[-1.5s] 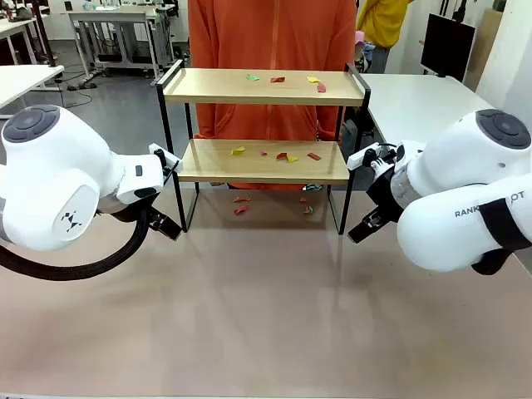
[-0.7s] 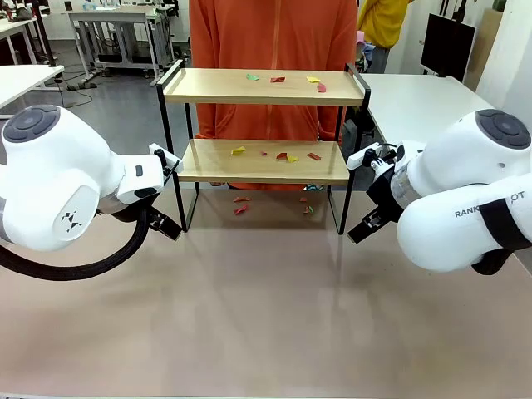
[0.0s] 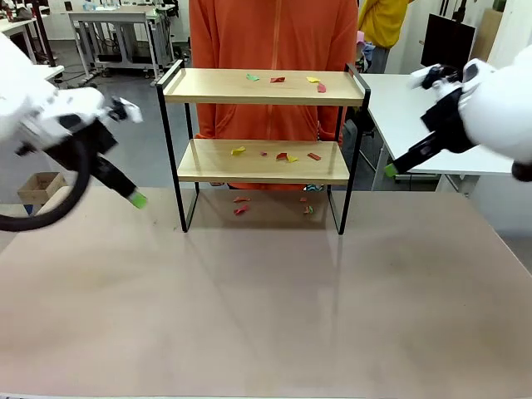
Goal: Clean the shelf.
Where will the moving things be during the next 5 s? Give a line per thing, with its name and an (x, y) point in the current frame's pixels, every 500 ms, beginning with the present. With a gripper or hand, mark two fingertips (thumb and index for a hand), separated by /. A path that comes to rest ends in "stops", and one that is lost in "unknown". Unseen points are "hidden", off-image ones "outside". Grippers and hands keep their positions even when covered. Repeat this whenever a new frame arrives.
turquoise microfiber duster: (316, 173) (316, 173) (316, 173) (316, 173) (316, 173) (316, 173) (316, 173) (316, 173) (319, 160) (356, 125) (386, 104)
hand on the right: outside outside outside outside outside outside outside outside outside (367, 106)/(366, 130) (383, 98)/(385, 125)
robot's left gripper: (146, 208)/(130, 194) (114, 176)/(118, 164) (108, 173)/(114, 159) (109, 167)/(114, 154) (103, 149)/(113, 138) (99, 159)/(113, 144) (93, 159)/(111, 143) (88, 154)/(106, 137) stops
robot's right gripper: (411, 159)/(385, 174) (436, 157)/(425, 172) (439, 165)/(433, 180) (443, 161)/(438, 174) (441, 150)/(443, 163) (444, 146)/(448, 160) (445, 141)/(450, 155) stops

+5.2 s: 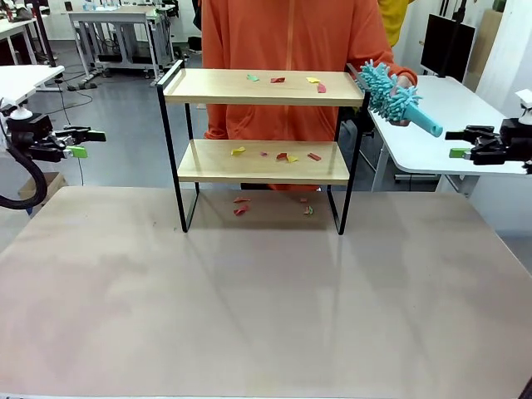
turquoise microfiber duster: (395, 97) (396, 96) (396, 92) (393, 84) (391, 83) (388, 85) (389, 85) stops
hand on the right: (391, 94)/(394, 123) (393, 92)/(395, 123) (393, 88)/(394, 119) (389, 80)/(391, 112) (387, 80)/(390, 112) (385, 81)/(388, 113) (386, 81)/(388, 113) stops
robot's right gripper: (446, 138)/(451, 153) (446, 138)/(451, 153) (455, 132)/(458, 144) (475, 81)/(464, 90) (479, 64)/(449, 71) (478, 69)/(449, 76) (465, 84)/(432, 86) (438, 96)/(403, 98) (438, 108)/(402, 111) (427, 114)/(419, 115) (420, 123)/(420, 123)

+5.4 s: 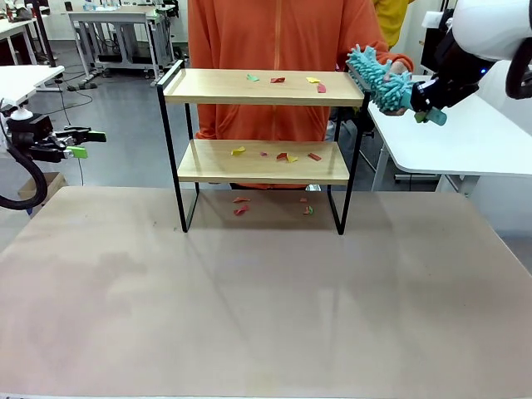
turquoise microfiber duster: (391, 85) (392, 90) (393, 92) (393, 93) (442, 116) (490, 170) (445, 231) (425, 245) (412, 247) (401, 249) (401, 249)
hand on the right: (385, 78)/(388, 113) (376, 136)/(382, 149) outside outside outside outside outside outside outside outside outside
robot's right gripper: (422, 121)/(417, 122) (424, 121)/(419, 122) (423, 123)/(418, 123) (424, 123)/(419, 123) (502, 134)/(497, 135) outside outside (507, 211)/(512, 215) (512, 210)/(516, 214) stops

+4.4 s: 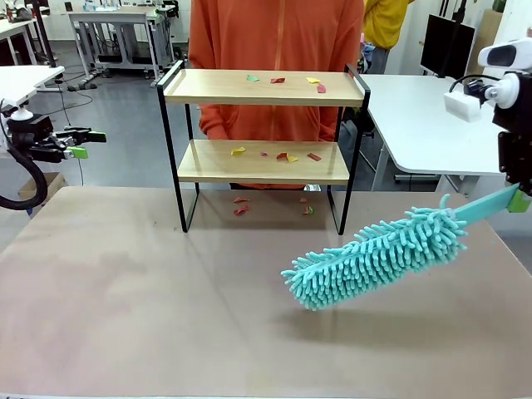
turquoise microfiber duster: (401, 249) (401, 249) (401, 249) (386, 236) (351, 205) (299, 174) (269, 159) (259, 155) (248, 150) (233, 143) (215, 141)
robot's right gripper: (512, 210)/(516, 214) (512, 210)/(516, 214) (512, 210)/(516, 214) (512, 210)/(517, 214) (481, 200)/(483, 204) (386, 181)/(384, 184) (321, 185)/(315, 187) (320, 187)/(314, 189) (272, 183)/(265, 183) (242, 174)/(235, 173) (223, 165)/(217, 164)

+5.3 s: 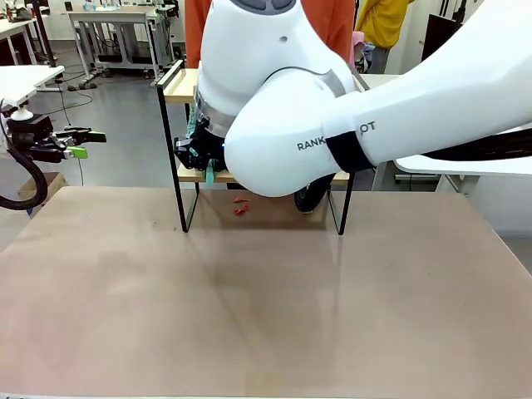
turquoise microfiber duster: (202, 142) (200, 145) (199, 147) (214, 149) (252, 150) (300, 149) (340, 148) (341, 148) (322, 141) (299, 146) (305, 194)
red paper strip: hidden hidden hidden hidden hidden hidden (357, 194) (353, 213) stops
robot's right gripper: (211, 175)/(205, 174) (204, 187)/(198, 186) (206, 185)/(200, 185) (220, 188)/(214, 187) (253, 188)/(247, 187) (303, 190)/(297, 189) (352, 187)/(345, 185) (351, 191)/(345, 189) (340, 174)/(334, 173) (336, 180)/(330, 180) (359, 207)/(355, 208)

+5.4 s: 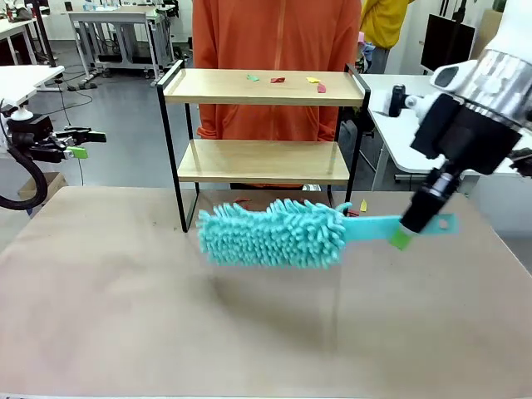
turquoise microfiber duster: (309, 233) (374, 280) (389, 289) (404, 297) (416, 304) (416, 304) (416, 304) (416, 304) (416, 304) (357, 262) (309, 229)
robot's right gripper: (396, 246)/(394, 249) (483, 283)/(482, 286) outside outside outside outside outside outside outside (488, 278)/(487, 281) (371, 252)/(366, 254)

